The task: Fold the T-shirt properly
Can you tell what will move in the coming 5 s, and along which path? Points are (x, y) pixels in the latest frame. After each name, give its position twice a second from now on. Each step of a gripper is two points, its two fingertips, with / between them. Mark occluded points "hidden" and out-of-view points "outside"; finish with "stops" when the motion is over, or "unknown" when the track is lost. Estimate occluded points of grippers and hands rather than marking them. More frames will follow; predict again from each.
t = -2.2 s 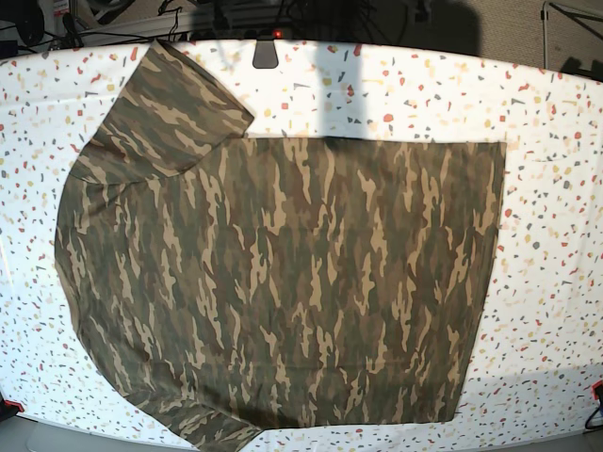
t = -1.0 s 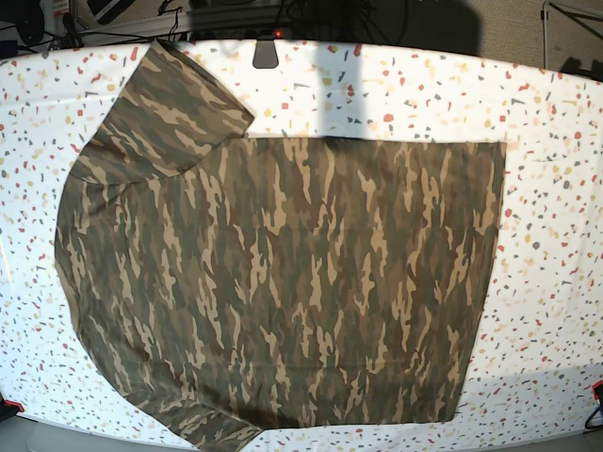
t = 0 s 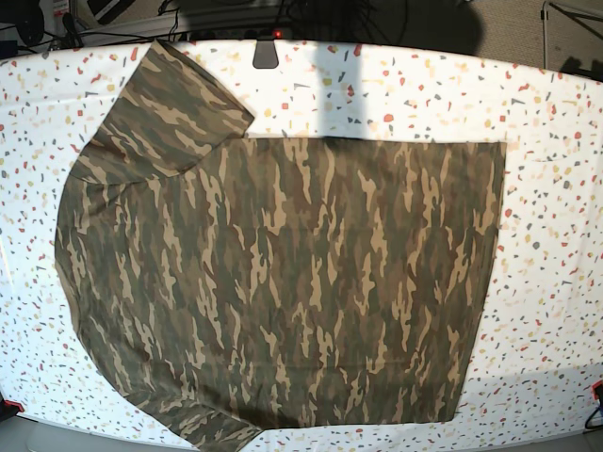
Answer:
camouflage T-shirt: (268, 266) (268, 266) (267, 267) (267, 267) (269, 267) (272, 266) (273, 266) (273, 267) (278, 248) (283, 224) (284, 218)
robot's left gripper: (462, 12)/(447, 4) (493, 120)/(480, 107) (492, 147)/(483, 132) (492, 152)/(487, 142) (488, 134)/(488, 132) (496, 133)/(495, 131) (494, 133)/(494, 131) (494, 133)/(493, 131) (495, 129)/(493, 127) (519, 112)/(517, 110) (533, 95)/(531, 94)
robot's right gripper: outside (123, 61)/(114, 70) (94, 66)/(85, 74) (78, 74)/(69, 82) (112, 83)/(103, 92) (125, 71)/(116, 90) (135, 94)/(128, 113) (139, 109)/(137, 113) (148, 110)/(147, 111) (134, 67)/(133, 68) (126, 43)/(125, 44)

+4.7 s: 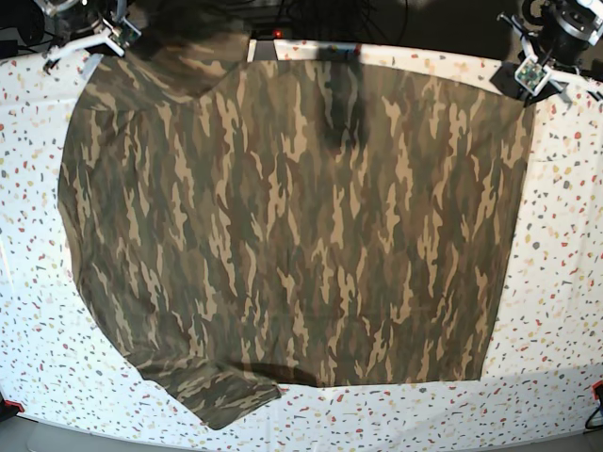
camouflage T-shirt: (285, 215) (284, 221) (281, 235) (278, 253) (277, 258) (278, 260) stops
robot's left gripper: (526, 99)/(524, 98) (535, 98)/(533, 97) (545, 151)/(543, 150) (516, 187)/(514, 186) (519, 194)/(518, 193) (520, 203)/(519, 202) (549, 203)/(528, 191) (520, 167)/(505, 146) (508, 168)/(498, 149) (512, 153)/(511, 152) (507, 153)/(507, 152)
robot's right gripper: (134, 48)/(133, 49) (126, 59)/(125, 61) (122, 144)/(121, 145) (126, 184)/(125, 185) (122, 207)/(122, 208) (131, 209)/(130, 209) (112, 221)/(96, 230) (116, 210)/(100, 220) (122, 226)/(106, 239) (122, 176)/(110, 189) (115, 125)/(99, 148)

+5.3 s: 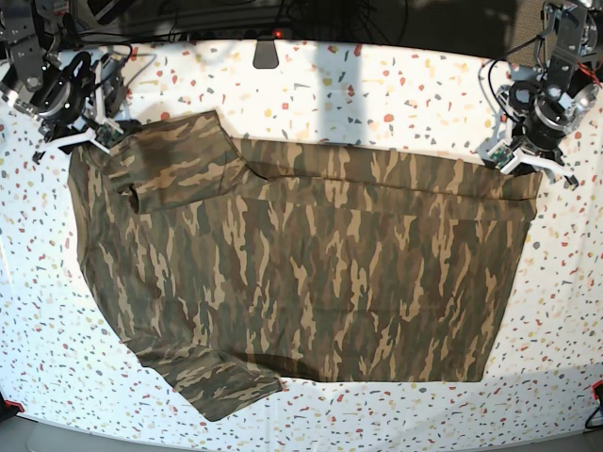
camouflage T-shirt: (283, 261) (283, 261) (283, 261) (283, 261) (283, 254) (283, 222) (276, 194) (281, 190) stops
robot's left gripper: (507, 153)/(507, 152) (508, 153)/(507, 152) (508, 153)/(507, 152) (508, 153)/(507, 152) (508, 152)/(507, 151) (511, 104)/(511, 103) (509, 81)/(508, 80) (543, 101)/(536, 94) (577, 125)/(560, 111) (593, 191)/(573, 181) (596, 229)/(579, 226)
robot's right gripper: (113, 112)/(100, 135) (111, 120)/(98, 142) (104, 137)/(90, 159) (103, 123)/(89, 144) (100, 120)/(99, 122) (77, 86)/(77, 87) (78, 58)/(77, 59) (84, 52)/(76, 61) (58, 108)/(46, 119) (56, 120)/(44, 130) (96, 172)/(84, 181)

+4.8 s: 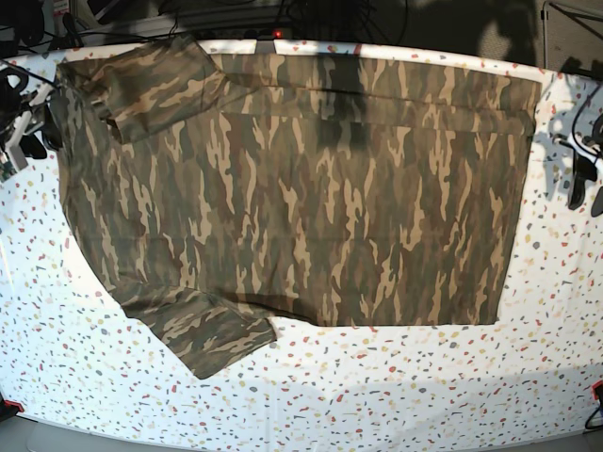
robot's left gripper: (591, 211)/(572, 204) (560, 256)/(543, 254) (533, 308)/(517, 309) (511, 293)/(495, 292) (475, 288)/(474, 288) stops
robot's right gripper: (69, 151)/(57, 160) (116, 228)/(104, 233) (122, 289)/(111, 291) (124, 281)/(112, 284) (121, 301)/(110, 303) (129, 331)/(105, 336) (141, 299)/(118, 306) (129, 281)/(106, 288) (125, 279)/(122, 280) (121, 301)/(101, 304) (113, 284)/(93, 286)

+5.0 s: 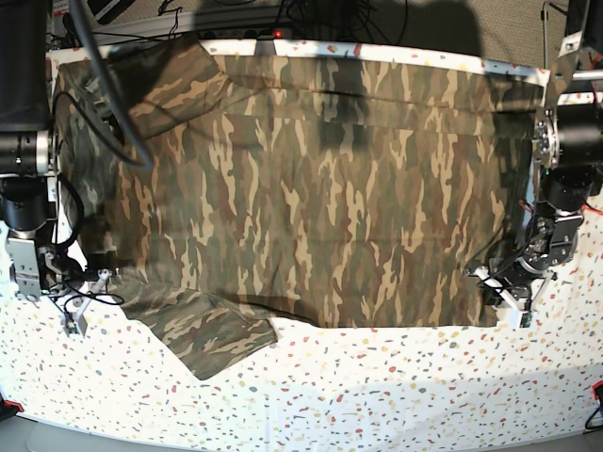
camouflage T-shirt: (283, 191) (283, 191) (283, 192) (283, 191) (280, 187) (278, 183) (274, 175) (274, 159) (271, 151) stops
robot's left gripper: (477, 290)/(476, 289) (478, 286)/(477, 286) (479, 285)/(478, 285) (477, 292)/(476, 292) (483, 302)/(483, 302) (501, 276)/(500, 276) (517, 239)/(516, 239) (527, 211)/(526, 210) (526, 198)/(525, 198) (535, 200)/(516, 196) (535, 200)/(516, 196)
robot's right gripper: (113, 284)/(93, 286) (123, 272)/(107, 275) (117, 282)/(116, 282) (122, 295)/(121, 295) (84, 309)/(83, 309) (110, 245)/(109, 246) (82, 214)/(81, 214) (70, 190)/(69, 191) (78, 166)/(76, 167) (74, 181)/(58, 186) (72, 199)/(58, 201)

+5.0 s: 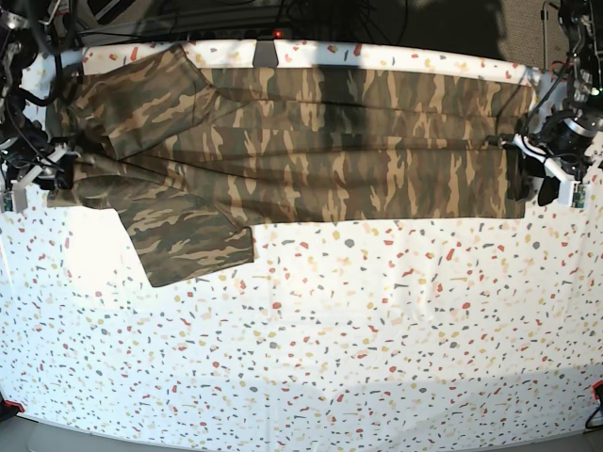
robot's right gripper: (72, 199)/(58, 201) (91, 215)/(78, 216) (49, 242)/(37, 242) (77, 297)/(65, 295) (138, 318)/(124, 319) (142, 288)/(128, 289) (150, 276)/(142, 277) (149, 281)/(147, 281) (154, 296)/(153, 296) (184, 274)/(182, 275) (189, 304)/(165, 315)

